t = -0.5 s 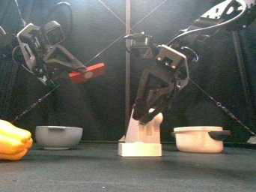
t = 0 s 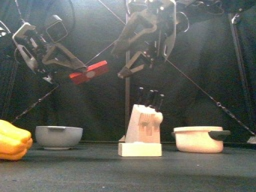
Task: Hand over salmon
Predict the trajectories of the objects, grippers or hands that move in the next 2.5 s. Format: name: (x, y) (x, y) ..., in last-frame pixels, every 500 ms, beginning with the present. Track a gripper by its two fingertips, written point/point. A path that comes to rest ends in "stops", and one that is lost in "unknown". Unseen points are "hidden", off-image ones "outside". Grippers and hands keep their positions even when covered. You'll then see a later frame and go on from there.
red toy salmon piece: (89, 73) (103, 74) (106, 74) (108, 75) stops
left gripper: (86, 70)/(76, 80) (99, 72)/(88, 81) (102, 72)/(92, 81) (104, 73)/(94, 81) stops
right gripper: (113, 55)/(119, 76) (110, 44)/(119, 69) (113, 56)/(120, 80) (115, 69)/(119, 85) (116, 76)/(119, 82) (116, 76)/(119, 82)

